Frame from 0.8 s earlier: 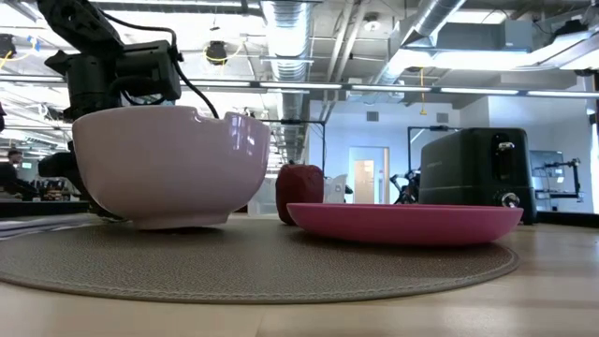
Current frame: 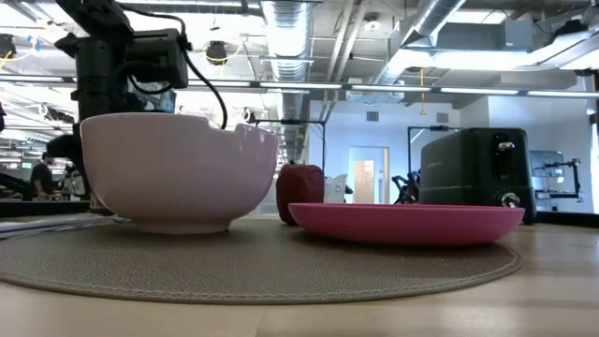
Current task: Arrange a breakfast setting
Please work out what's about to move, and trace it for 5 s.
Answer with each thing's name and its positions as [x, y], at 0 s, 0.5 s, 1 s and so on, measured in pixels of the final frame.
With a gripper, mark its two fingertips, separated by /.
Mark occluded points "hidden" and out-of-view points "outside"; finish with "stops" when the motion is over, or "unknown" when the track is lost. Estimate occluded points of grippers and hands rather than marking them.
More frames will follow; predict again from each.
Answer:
robot's left gripper: [110, 202]/[118, 201] [129, 151]/[134, 149] outside outside outside outside outside [139, 18]/[139, 18] [145, 64]/[144, 63] [143, 77]/[143, 77] [143, 77]/[143, 77]
robot's right gripper: outside outside outside outside outside outside outside/[463, 3] [483, 11]/[479, 19] [482, 52]/[478, 58] [493, 73]/[487, 79] [492, 74]/[486, 81]

